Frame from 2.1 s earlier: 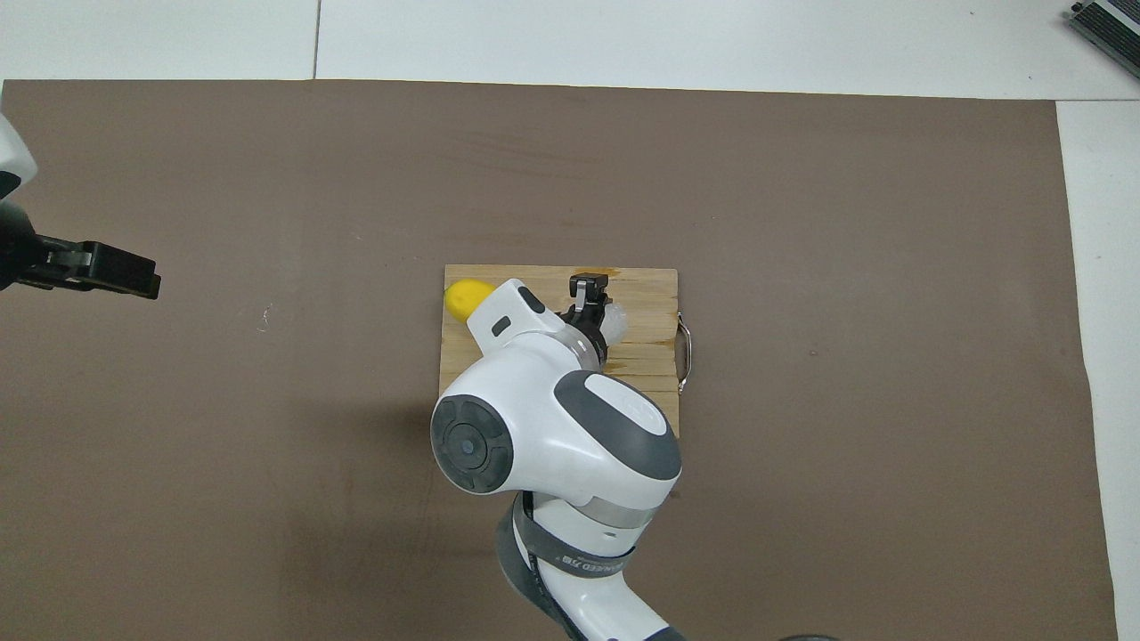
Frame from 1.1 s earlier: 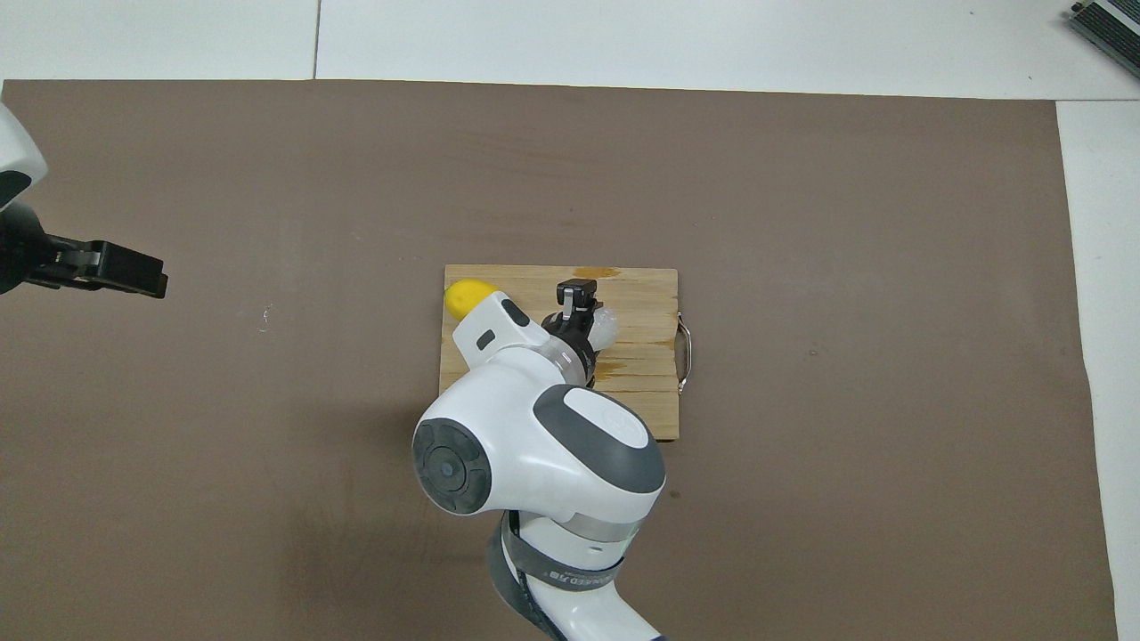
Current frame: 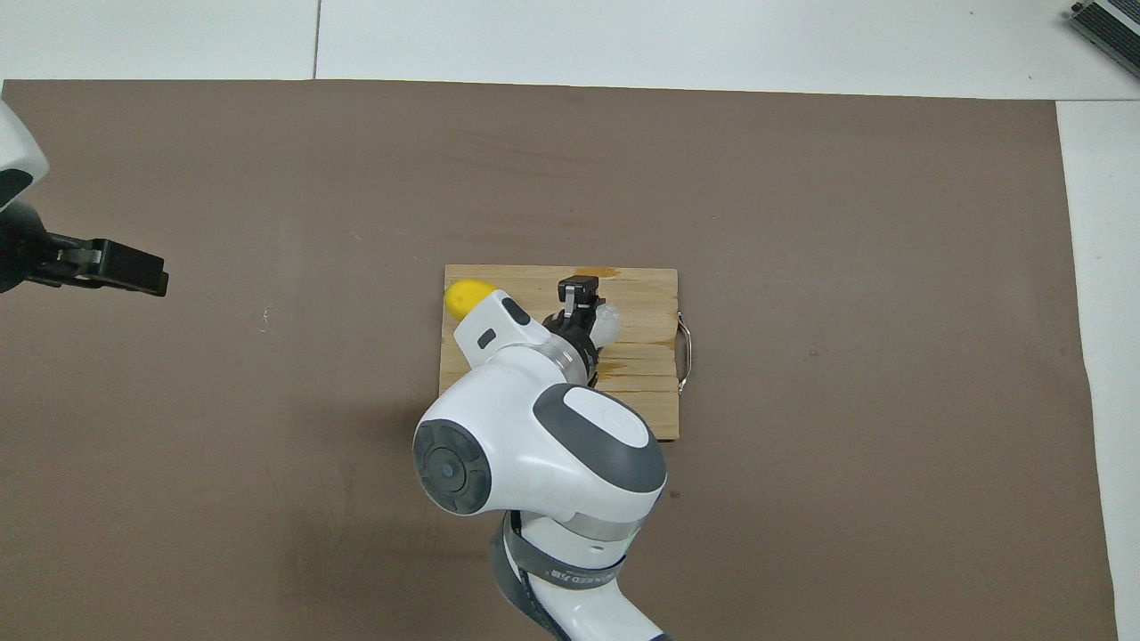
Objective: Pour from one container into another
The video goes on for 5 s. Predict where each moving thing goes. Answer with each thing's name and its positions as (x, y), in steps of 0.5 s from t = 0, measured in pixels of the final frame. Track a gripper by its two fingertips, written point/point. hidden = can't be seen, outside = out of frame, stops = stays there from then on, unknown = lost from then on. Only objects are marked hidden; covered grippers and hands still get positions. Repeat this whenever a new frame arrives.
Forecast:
small clear glass: (600, 324) (602, 322) (606, 319) (610, 317) (613, 317) (625, 312) hidden hidden (756, 268) (818, 283) (845, 319)
robot's left gripper: (160, 281)/(61, 274) (165, 281)/(65, 274) (168, 281)/(68, 273) (169, 281)/(70, 273) (169, 281)/(70, 273) (171, 281)/(72, 274) (172, 279)/(73, 272) (171, 279)/(72, 271) (146, 286)/(46, 270) (144, 288)/(43, 272) (138, 285)/(35, 269)
robot's right gripper: (601, 295)/(601, 334) (603, 293)/(603, 332) (607, 291)/(604, 330) (611, 291)/(607, 330) (614, 291)/(606, 331) (635, 282)/(624, 321) (673, 271)/(659, 310) (718, 255)/(707, 294) (767, 253)/(759, 292) (812, 265)/(807, 303) (834, 301)/(828, 338)

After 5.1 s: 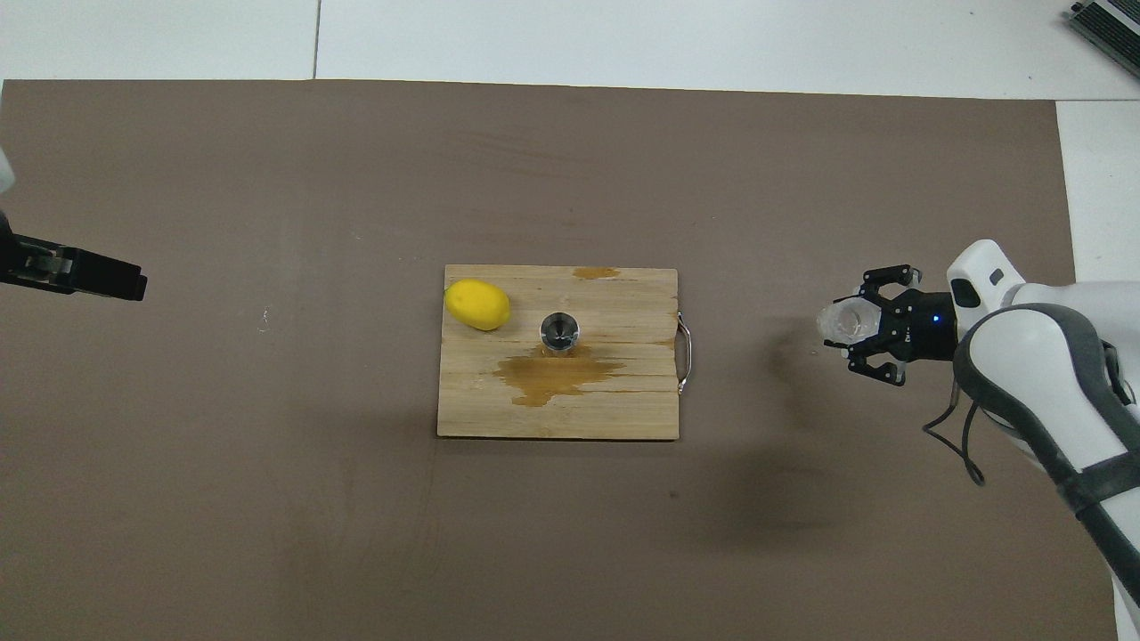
small clear glass: (848, 322) (844, 348) (847, 359) (846, 364) stops
robot's right gripper: (835, 303)/(829, 340) (834, 328)/(828, 363) (832, 340)/(828, 375) (832, 350)/(828, 384) (836, 342)/(832, 393) (846, 322)/(839, 384) (879, 307)/(866, 372) (942, 287)/(914, 355) (971, 279)/(923, 338) (972, 277)/(897, 314) (1004, 287)/(910, 289)

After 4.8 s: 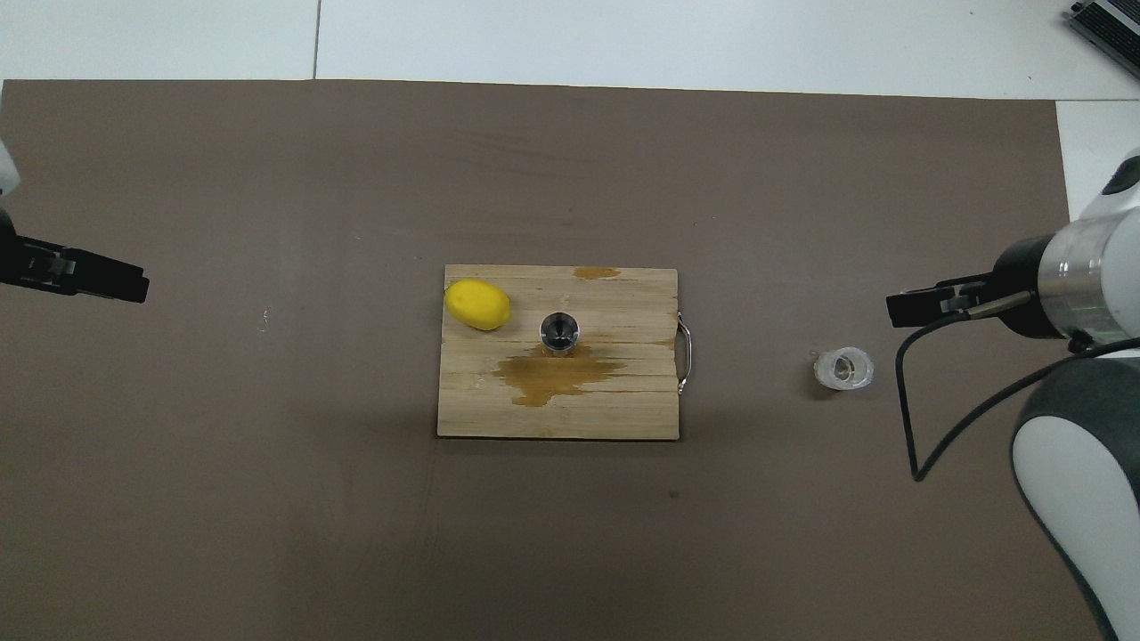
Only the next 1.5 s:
robot's right gripper: (986, 283)/(898, 302) (1027, 292)/(929, 285) (1043, 306)/(942, 295) (1048, 317)/(948, 305)

